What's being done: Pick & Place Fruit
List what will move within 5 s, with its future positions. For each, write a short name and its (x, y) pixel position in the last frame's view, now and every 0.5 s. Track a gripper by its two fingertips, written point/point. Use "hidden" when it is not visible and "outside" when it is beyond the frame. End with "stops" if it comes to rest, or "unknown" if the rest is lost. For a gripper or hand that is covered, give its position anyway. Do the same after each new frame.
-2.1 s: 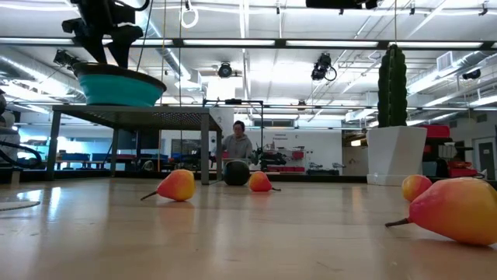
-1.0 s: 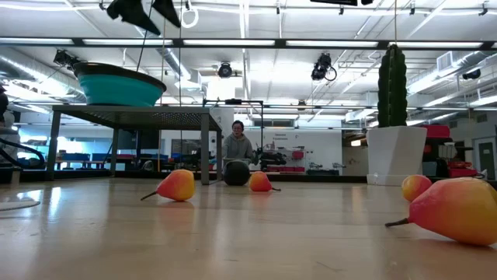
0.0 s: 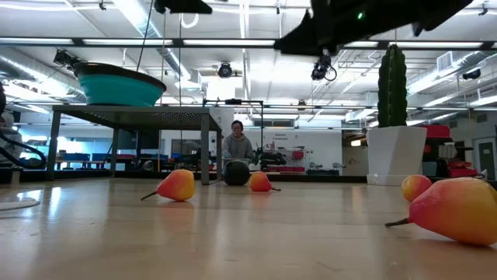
dark avocado: (236, 173) (236, 173) (236, 173) (236, 173) (237, 173) (238, 173) (239, 173) (239, 173) (238, 173) (238, 157) (259, 95)
robot's left gripper: (212, 12)/outside (213, 37)/(225, 30) (215, 31)/(226, 23) (218, 32)/(227, 16) (219, 31)/(226, 13) (214, 21)/(223, 15) (214, 4)/(225, 2) (215, 13)/(224, 11) (215, 20)/(224, 20) (214, 26)/(222, 30) (222, 21)/(221, 33)
robot's right gripper: (272, 49)/(279, 54) (247, 109)/(257, 111) (227, 129)/(246, 131) (215, 146)/(237, 148) (225, 168)/(248, 166) (236, 179)/(257, 171) (232, 174)/(250, 168) (225, 179)/(244, 175) (228, 182)/(244, 175) (226, 167)/(241, 163) (250, 94)/(259, 105)

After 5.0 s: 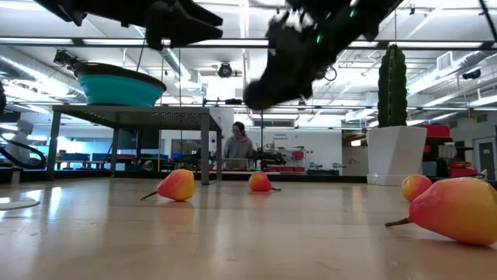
dark avocado: (259, 95) (253, 64) (247, 40) (241, 33) (237, 33) (238, 33) (238, 33) (234, 37) (213, 39) (175, 26) (154, 33)
robot's left gripper: (222, 21)/(221, 33) (239, 22)/(236, 48) (244, 17)/(244, 48) (248, 14)/(247, 43) (251, 20)/(250, 49) (251, 24)/(250, 45) (250, 26)/(250, 45) (247, 30)/(249, 46) (219, 30)/(229, 46) (176, 19)/(189, 28) (126, 18)/(142, 17)
robot's right gripper: (250, 94)/(259, 105) (243, 47)/(248, 68) (239, 36)/(243, 58) (229, 32)/(233, 56) (228, 31)/(232, 56) (228, 31)/(232, 55) (228, 29)/(232, 56) (238, 4)/(240, 34) (251, 9)/(250, 38) (254, 18)/(254, 46) (253, 22)/(253, 48)

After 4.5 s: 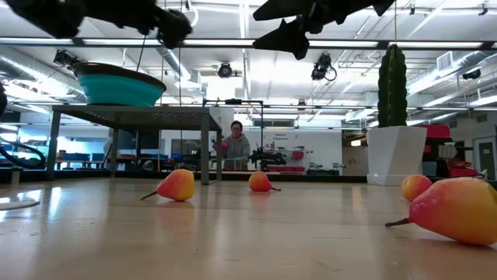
dark avocado: (175, 26) (154, 33) (139, 42) (141, 55) hidden hidden hidden hidden hidden hidden hidden
red-yellow pear: (261, 182) (261, 182) (261, 182) (261, 182) (261, 182) (261, 182) (261, 182) (261, 182) (261, 182) (256, 170) (255, 110)
robot's left gripper: (176, 19)/(189, 28) (126, 18)/(142, 17) (142, 54)/(156, 53) (135, 56)/(151, 57) (137, 57)/(158, 55) (154, 19)/outside (177, 13)/outside (188, 27)/(182, 5) (188, 28)/(183, 7) (187, 28)/(184, 12) (191, 2)/outside
robot's right gripper: (254, 18)/(254, 46) (253, 22)/(253, 48) (251, 27)/(252, 52) (252, 24)/(253, 51) (251, 27)/(253, 52) (261, 78)/(263, 91) (255, 156)/(257, 153) (252, 176)/(255, 170) (252, 189)/(255, 183) (253, 187)/(255, 183) (242, 99)/(243, 105)

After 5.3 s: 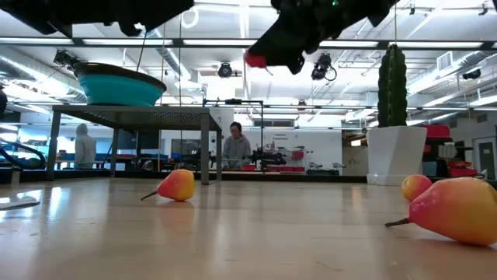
red-yellow pear: (257, 57) (275, 46) (280, 40) (280, 37) (279, 37) (279, 36) (279, 36) (260, 34) (242, 32) (224, 30) (183, 26)
robot's left gripper: outside/(194, 3) (250, 10)/(244, 33) (283, 26)/(278, 58) (283, 26)/(280, 52) (284, 27)/(281, 48) (283, 28)/(281, 43) (283, 29)/(282, 42) (283, 33)/(281, 44) (279, 54)/(276, 61) (234, 33)/(229, 32) (191, 27)/(190, 23)
robot's right gripper: (250, 54)/(250, 64) (269, 50)/(268, 60) (274, 39)/(272, 51) (272, 33)/(270, 46) (271, 30)/(269, 42) (272, 30)/(269, 43) (272, 31)/(269, 43) (271, 28)/(268, 47) (272, 21)/(270, 40) (279, 10)/(280, 27) (278, 27)/(278, 43)

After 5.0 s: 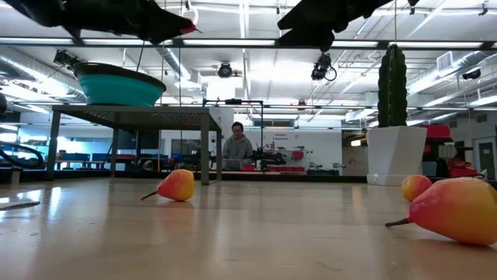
red-yellow pear: (183, 26) (165, 52) hidden hidden hidden hidden hidden hidden hidden hidden hidden
robot's left gripper: (191, 27)/(190, 23) (167, 54)/(172, 52) (145, 69)/(153, 70) (141, 71)/(152, 72) (150, 63)/(162, 61) (163, 28)/(166, 20) (164, 31)/(168, 23) (164, 32)/(168, 24) (168, 41)/(173, 34) stops
robot's right gripper: (278, 27)/(278, 43) (276, 25)/(276, 41) (276, 25)/(276, 41) (276, 25)/(276, 41) (276, 27)/(276, 43) (267, 65)/(269, 77) (318, 125)/(316, 130) (376, 162)/(365, 169) (389, 179)/(377, 182) (399, 182)/(385, 185) (417, 200)/(398, 197)

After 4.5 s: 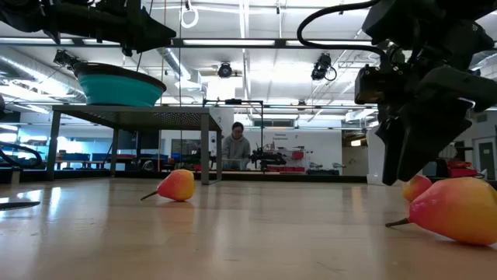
red-yellow pear: (418, 189) (421, 189) (425, 188) (427, 188) (428, 188) (426, 185) (379, 145) (300, 84) (281, 69) stops
robot's left gripper: (170, 41)/(175, 34) (170, 41)/(175, 34) (170, 41)/(175, 34) (170, 41)/(175, 34) (170, 42)/(175, 34) (170, 41)/(175, 34) (174, 31)/(175, 23) (179, 4)/(175, 4) (211, 11)/(208, 20) (252, 43)/(245, 54) (272, 53)/(262, 66)
robot's right gripper: (399, 182)/(385, 185) (417, 200)/(398, 197) (429, 205)/(405, 198) (431, 206)/(410, 200) (436, 208)/(418, 202) (432, 202)/(419, 199) (377, 160)/(367, 160) (272, 71)/(275, 76) (267, 64)/(267, 76) (269, 59)/(268, 73) (274, 60)/(272, 76)

